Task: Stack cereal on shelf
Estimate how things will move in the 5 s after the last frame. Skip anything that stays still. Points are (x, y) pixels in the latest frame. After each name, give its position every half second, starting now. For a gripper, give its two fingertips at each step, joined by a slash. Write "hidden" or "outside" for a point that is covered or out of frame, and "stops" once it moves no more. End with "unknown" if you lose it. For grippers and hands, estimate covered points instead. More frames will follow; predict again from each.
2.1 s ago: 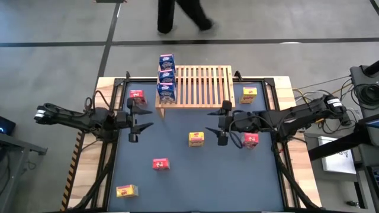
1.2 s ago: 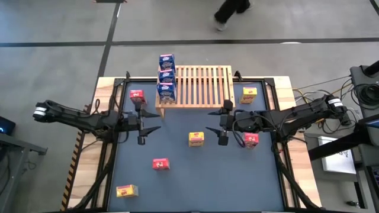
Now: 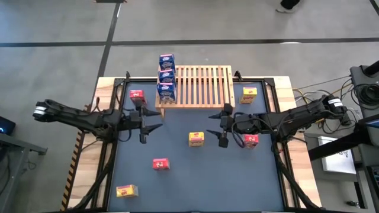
yellow cereal box: (196, 139) (196, 139) (196, 139) (196, 139) (196, 138) (196, 132) (195, 108) (195, 82) (194, 74) (193, 67) (193, 67)
robot's right gripper: (206, 129)/(208, 118) (202, 137)/(203, 126) (196, 142)/(196, 132) (197, 143)/(197, 133) (197, 140)/(197, 134) (195, 136)/(195, 130) (197, 110)/(197, 103) (197, 77)/(198, 71) (192, 71)/(192, 65) (195, 67)/(195, 62) (194, 69)/(195, 64)

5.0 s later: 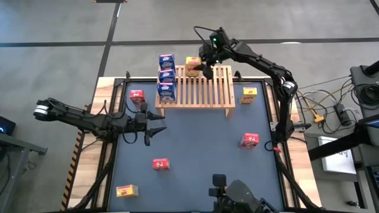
robot's left gripper: (165, 118)/(166, 127) (165, 119)/(166, 127) (165, 119)/(166, 128) (165, 119)/(166, 128) (165, 119)/(166, 128) (165, 119)/(166, 128) (161, 122)/(161, 131) (141, 136)/(142, 143) (133, 151)/(135, 160) (124, 177)/(127, 186) (124, 187)/(127, 198)
robot's right gripper: (194, 69)/(195, 64) (194, 70)/(195, 63) (195, 69)/(196, 61) (198, 68)/(198, 61) (200, 69)/(200, 60) (212, 70)/(213, 61) (220, 78)/(221, 70) (219, 91)/(220, 83) (220, 91)/(221, 82) (219, 93)/(220, 84) (216, 99)/(216, 90)

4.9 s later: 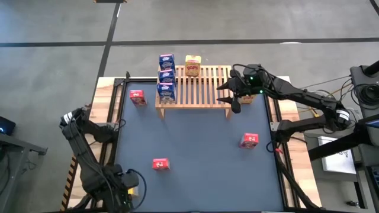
yellow cereal box: (127, 191) (127, 191) (127, 191) (127, 191) (127, 191) (128, 191) (134, 184) (148, 166) (162, 149) (173, 139) (178, 138)
robot's left gripper: (124, 187)/(127, 197) (122, 181)/(125, 195) (125, 182)/(127, 195) (124, 184)/(126, 197) (121, 184)/(123, 195) (121, 186)/(123, 195) (123, 186)/(125, 193) (136, 166)/(137, 173) (155, 141)/(156, 148) (166, 135)/(168, 142) (171, 133)/(173, 140)
robot's right gripper: (217, 98)/(217, 89) (216, 100)/(216, 91) (216, 100)/(216, 91) (215, 99)/(215, 90) (215, 98)/(215, 89) (215, 98)/(215, 89) (215, 98)/(215, 89) (215, 101)/(214, 92) (206, 117)/(204, 108) (193, 128)/(191, 119) (183, 133)/(180, 124)

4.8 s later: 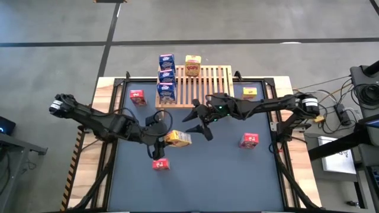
yellow cereal box: (177, 139) (178, 137) (179, 135) (180, 134) (180, 134) (181, 122) (187, 102) (195, 82) stops
robot's left gripper: (170, 135)/(172, 142) (171, 132)/(172, 139) (172, 130)/(174, 137) (174, 130)/(176, 137) (174, 129)/(175, 138) (162, 119)/(164, 131) (159, 115)/(161, 128) (156, 114)/(157, 126) (156, 113)/(158, 125) (157, 113)/(160, 124) (159, 114)/(162, 126)
robot's right gripper: (186, 130)/(183, 121) (182, 136)/(179, 127) (182, 138)/(180, 129) (182, 138)/(179, 129) (182, 136)/(180, 130) (181, 126)/(180, 120) (197, 91)/(198, 84) (197, 83)/(198, 78) (196, 81)/(197, 76) (194, 83)/(195, 78) (194, 85)/(194, 78)

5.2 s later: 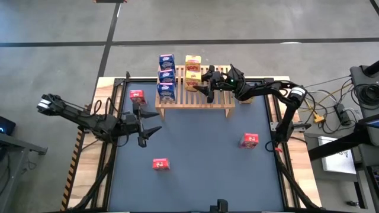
robot's right gripper: (194, 85)/(194, 78) (196, 87)/(197, 77) (217, 83)/(220, 73) (238, 86)/(242, 77) (244, 89)/(249, 81) (246, 91)/(250, 83) (244, 92)/(247, 85) (244, 88)/(246, 81) (247, 92)/(250, 84) (245, 94)/(248, 86) (247, 92)/(249, 87)

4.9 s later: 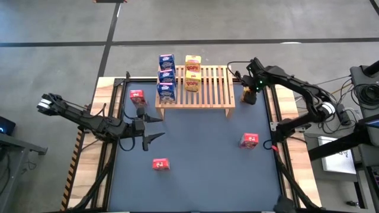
yellow cereal box: (249, 94) (249, 83) (245, 75) (224, 83) (206, 89) (199, 91) (195, 93) stops
robot's left gripper: (163, 121)/(164, 132) (163, 121)/(164, 132) (163, 120)/(165, 132) (163, 120)/(165, 131) (163, 120)/(165, 131) (163, 120)/(165, 131) (163, 120)/(165, 131) (163, 120)/(165, 131) (163, 121)/(164, 132) (163, 121)/(164, 132) (153, 112)/(157, 121)
robot's right gripper: (247, 94)/(249, 88) (249, 87)/(252, 82) (246, 75)/(248, 70) (227, 85)/(227, 79) (208, 90)/(208, 83) (199, 94)/(198, 88) (196, 95)/(195, 89) (195, 96)/(195, 88) (195, 97)/(194, 88) (201, 94)/(201, 84) (213, 98)/(213, 88)

